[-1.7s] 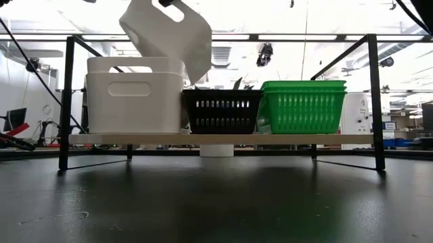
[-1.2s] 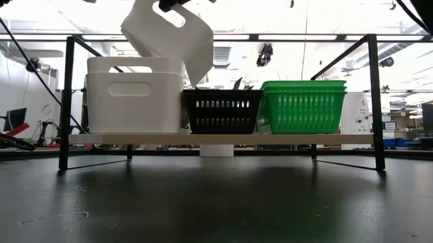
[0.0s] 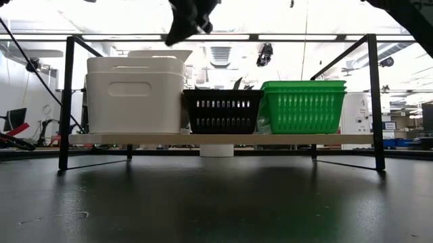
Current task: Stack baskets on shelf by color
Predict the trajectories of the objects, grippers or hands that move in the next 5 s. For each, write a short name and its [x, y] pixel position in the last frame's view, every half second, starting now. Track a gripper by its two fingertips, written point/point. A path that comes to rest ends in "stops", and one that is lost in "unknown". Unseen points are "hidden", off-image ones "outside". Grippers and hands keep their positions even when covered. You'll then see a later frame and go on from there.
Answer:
white plastic bin: [144, 89] [145, 89] [144, 90] [144, 90] [144, 90] [144, 90] [144, 90] [144, 90] [151, 90] [159, 87] [158, 78]
stack of two white bins: [137, 95] [139, 95] [138, 96] [138, 96] [138, 96] [138, 96] [138, 96] [138, 96] [143, 98] [154, 99] [153, 98]
left gripper: outside outside outside outside [189, 22]/[202, 11] [191, 38]/[206, 29] [189, 57]/[204, 49] [185, 61]/[202, 59] [191, 63]/[196, 62] [194, 57]/[198, 56] [187, 45]/[190, 45]
right gripper: [167, 45]/[185, 32] [166, 48]/[173, 45] [177, 33]/[179, 34] outside [296, 4]/[298, 6] [316, 26]/[319, 29] [329, 38]/[332, 41] stops

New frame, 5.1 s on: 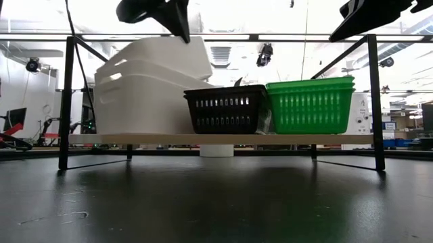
white plastic bin: [157, 76] [145, 74] [141, 77] [138, 83] [139, 83] [139, 83] [139, 83] [139, 83] [139, 83] [140, 82] [140, 79]
stack of two white bins: [152, 98] [143, 97] [139, 97] [133, 94] stops
left gripper: [185, 43]/[188, 43] [175, 43]/[178, 43] [170, 45]/[174, 46] [171, 48]/[176, 49] [172, 40]/[180, 39] [167, 26]/[174, 23] [173, 10]/[177, 10] [172, 10]/[179, 6] [163, 32]/[179, 27] [160, 50]/[173, 51] [163, 48]/[167, 50]

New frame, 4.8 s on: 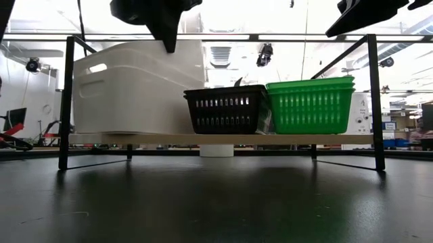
white plastic bin: [141, 82] [137, 76] [133, 70] [129, 63] [135, 76] [161, 81] [161, 81] [161, 81] [161, 81] [161, 80] [159, 63]
stack of two white bins: [137, 92] [134, 92] [130, 91] [127, 90] [129, 90] [152, 92] stops
stack of black baskets: [227, 110] [228, 109] [228, 109] [229, 108] [229, 108] [236, 109] stops
stack of green baskets: [311, 105] [312, 105] [314, 104] [316, 104] [316, 104] [320, 104] stops
wooden shelf with black frame: [221, 120] [218, 120] [214, 120] stops
left gripper: [168, 51]/[171, 53] [157, 44]/[160, 45] [145, 36]/[148, 38] [134, 29]/[137, 30] [156, 43]/[158, 44] [187, 44]/[193, 41] outside [140, 23]/[143, 21] [130, 14]/[133, 12] [119, 15]/[121, 13] [118, 18]/[120, 15]
right gripper: [325, 33]/[328, 36] [325, 33]/[328, 36] [325, 33]/[328, 36] [325, 33]/[328, 36] [325, 33]/[328, 36] [325, 33]/[328, 36] [302, 0]/[304, 1] [234, 13]/[239, 20] [195, 34]/[203, 42] [188, 48]/[194, 52] [188, 36]/[192, 38]

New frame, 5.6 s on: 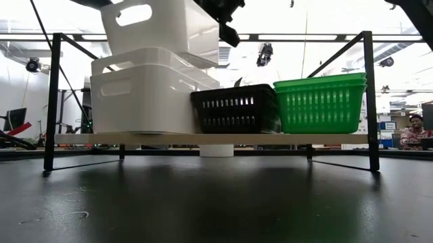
white plastic bin: [161, 28] [158, 37] [157, 47] [157, 61] [156, 74] [156, 74] [146, 75] [130, 77] stops
stack of two white bins: [153, 92] [153, 93] [154, 93] [155, 94] [156, 95] [156, 95] [145, 95] [129, 95] stops
left gripper: [118, 18]/[120, 15] [116, 19]/[119, 16] [116, 20]/[118, 17] outside outside outside outside outside [163, 21]/[166, 19] [148, 18]/[151, 15] [125, 7]/[128, 4]
right gripper: [184, 8]/[187, 11] [184, 18]/[188, 21] [190, 29]/[194, 32] [203, 40]/[209, 44] [216, 51]/[224, 56] [222, 66]/[227, 70] [216, 83]/[219, 86] [218, 84]/[221, 86] [242, 80]/[246, 82] [238, 103]/[242, 104] [224, 106]/[229, 107]

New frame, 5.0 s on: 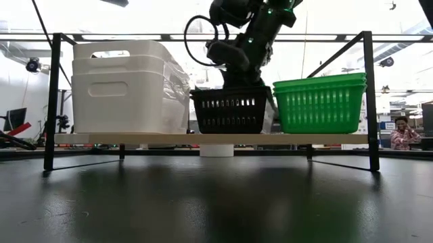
stack of black baskets: [233, 110] [232, 110] [229, 111] [223, 111] [219, 111] [212, 111] stops
right gripper: [224, 106]/[229, 107] [222, 106]/[227, 107] [216, 106]/[222, 108] [206, 108]/[212, 109] [207, 108]/[212, 109] [197, 107]/[202, 109] [206, 104]/[211, 105] [218, 106]/[223, 107] [215, 101]/[220, 102] [236, 85]/[240, 87] [256, 69]/[260, 73]

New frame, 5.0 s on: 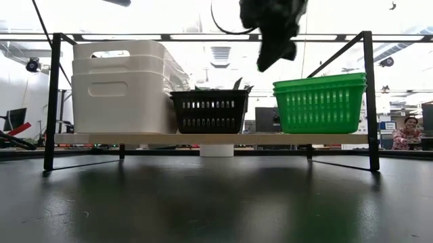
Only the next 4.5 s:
stack of green baskets: [320, 104] [320, 104] [311, 105] [298, 107] [292, 106] [286, 106] stops
right gripper: [258, 68]/[261, 72] [302, 91]/[306, 91] [277, 99]/[282, 99] [281, 91]/[286, 91] [270, 95]/[275, 96] [258, 99]/[263, 100] [233, 80]/[237, 82] [207, 61]/[212, 64] [205, 86]/[210, 89] [210, 100]/[214, 102]

